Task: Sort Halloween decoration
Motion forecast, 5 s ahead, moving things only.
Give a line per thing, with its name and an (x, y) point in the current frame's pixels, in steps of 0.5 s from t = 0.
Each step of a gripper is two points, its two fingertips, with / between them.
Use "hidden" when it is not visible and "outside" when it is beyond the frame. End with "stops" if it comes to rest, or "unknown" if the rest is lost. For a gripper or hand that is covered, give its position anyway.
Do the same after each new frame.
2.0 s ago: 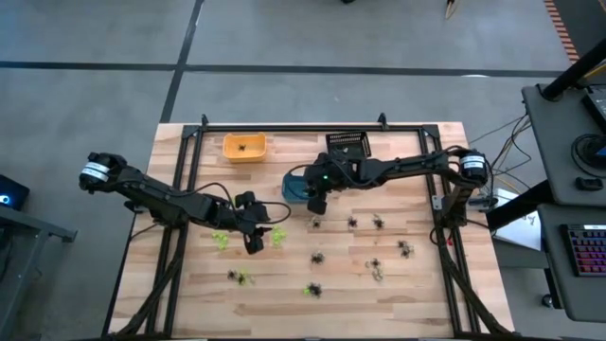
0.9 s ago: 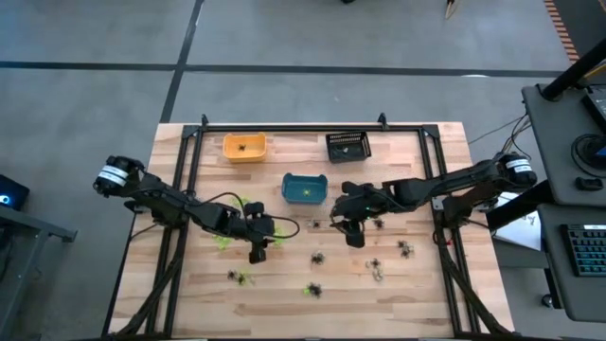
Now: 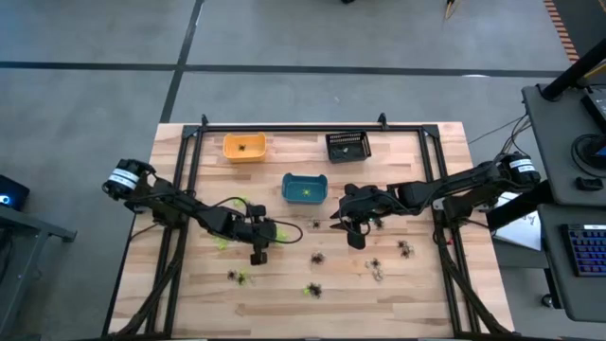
green toy spider: (276, 234) (276, 234) (279, 234) (286, 233) (291, 233) (292, 233) (293, 232) hidden (310, 194) stops
robot's left gripper: (273, 237)/(273, 239) (273, 238)/(273, 238) (276, 238)/(276, 238) (289, 237)/(289, 237) (291, 237)/(291, 237) (291, 237)/(291, 237) (288, 235)/(288, 238) (274, 213)/(275, 218) (265, 202)/(266, 207) (253, 207)/(255, 214) (252, 207)/(255, 215)
robot's right gripper: (330, 227)/(330, 219) (330, 227)/(330, 219) (326, 226)/(326, 219) (304, 231)/(304, 223) (293, 239)/(291, 229) (291, 234)/(291, 233) (295, 224)/(295, 224) (308, 185)/(309, 185) (309, 184)/(310, 179) (308, 200)/(309, 192) (308, 211)/(309, 203)

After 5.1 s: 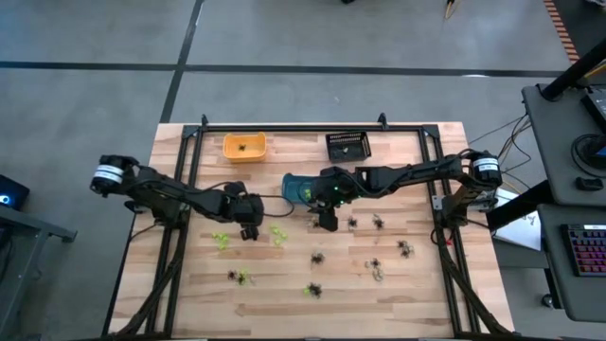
robot's left gripper: (252, 205)/(255, 213) (253, 206)/(255, 212) (254, 211)/(254, 211) (255, 211)/(255, 211) (256, 207)/(256, 207) (255, 210)/(255, 210) (259, 218)/(260, 223) (260, 219)/(261, 227) (259, 221)/(260, 222) (260, 215)/(260, 215) (258, 180)/(258, 180)

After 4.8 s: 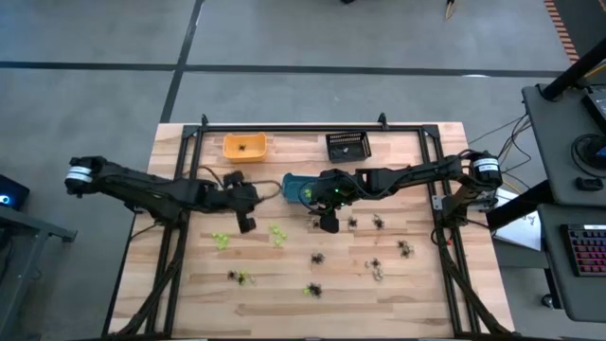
robot's left gripper: (261, 199)/(261, 199) (248, 153)/(248, 153) (236, 145)/(236, 145) (239, 145)/(239, 145) (236, 147)/(237, 148) (238, 142)/(243, 147) (261, 148)/(265, 155) (275, 168)/(277, 177) (280, 178)/(281, 187) stops
robot's right gripper: (309, 213)/(309, 205) (309, 213)/(309, 205) (309, 213)/(309, 205) (309, 213)/(309, 205) (309, 213)/(309, 205) (314, 211)/(314, 204) (333, 215)/(336, 209) (353, 230)/(357, 224) (357, 235)/(357, 227) (354, 235)/(354, 227) (350, 233)/(351, 226)

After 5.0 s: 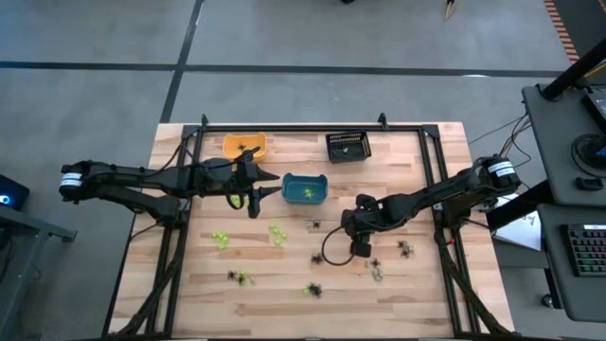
robot's left gripper: (280, 178)/(281, 187) (280, 178)/(281, 187) (280, 178)/(281, 187) (280, 178)/(281, 187) (280, 178)/(281, 186) (280, 178)/(281, 186) (280, 178)/(281, 186) (277, 182)/(279, 189) (251, 192)/(256, 196) (246, 200)/(251, 204) (253, 205)/(256, 212)
robot's right gripper: (350, 233)/(351, 226) (351, 235)/(352, 228) (351, 233)/(351, 232) (347, 231)/(347, 231) (327, 199)/(327, 199) (343, 136)/(343, 136) (355, 144)/(355, 143) (355, 145)/(358, 141) (344, 160)/(346, 155) (333, 185)/(334, 180) (328, 189)/(328, 184)

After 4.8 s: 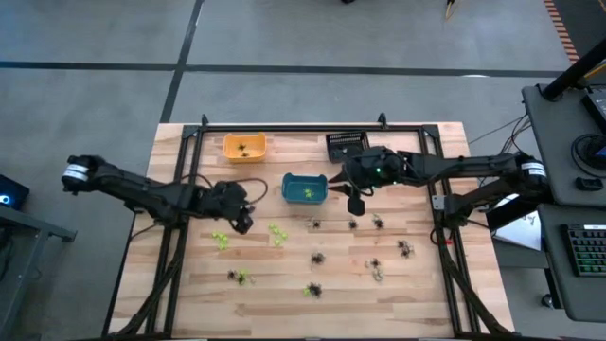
robot's left gripper: (249, 204)/(253, 210) (249, 203)/(253, 209) (250, 201)/(254, 208) (250, 205)/(254, 211) (250, 205)/(254, 211) (254, 211)/(254, 211) (261, 209)/(261, 209) (249, 187)/(249, 187) (245, 152)/(245, 152) (244, 133)/(244, 133) (239, 145)/(239, 145)
robot's right gripper: (328, 188)/(328, 183) (329, 190)/(329, 186) (327, 190)/(327, 185) (325, 190)/(325, 185) (324, 190)/(324, 186) (324, 190)/(324, 185) (324, 190)/(324, 186) (324, 190)/(324, 186) (325, 168)/(325, 165) (333, 122)/(334, 119) (334, 124)/(335, 122)

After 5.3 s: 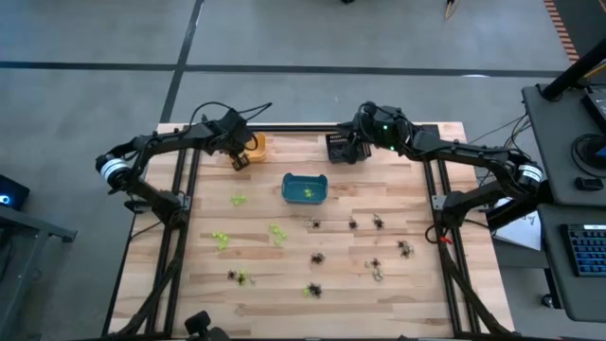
robot's left gripper: (240, 148)/(240, 148) (237, 145)/(240, 149) (250, 141)/(253, 145) (274, 166)/(277, 173) stops
robot's right gripper: (335, 129)/(336, 127) (330, 148)/(331, 146) (330, 194)/(330, 192) (341, 214)/(342, 212) (359, 218)/(361, 216) (353, 221)/(355, 219) (357, 229)/(357, 226) (354, 226)/(354, 219) (353, 229)/(353, 222) (353, 225)/(353, 224) (351, 223)/(351, 223)

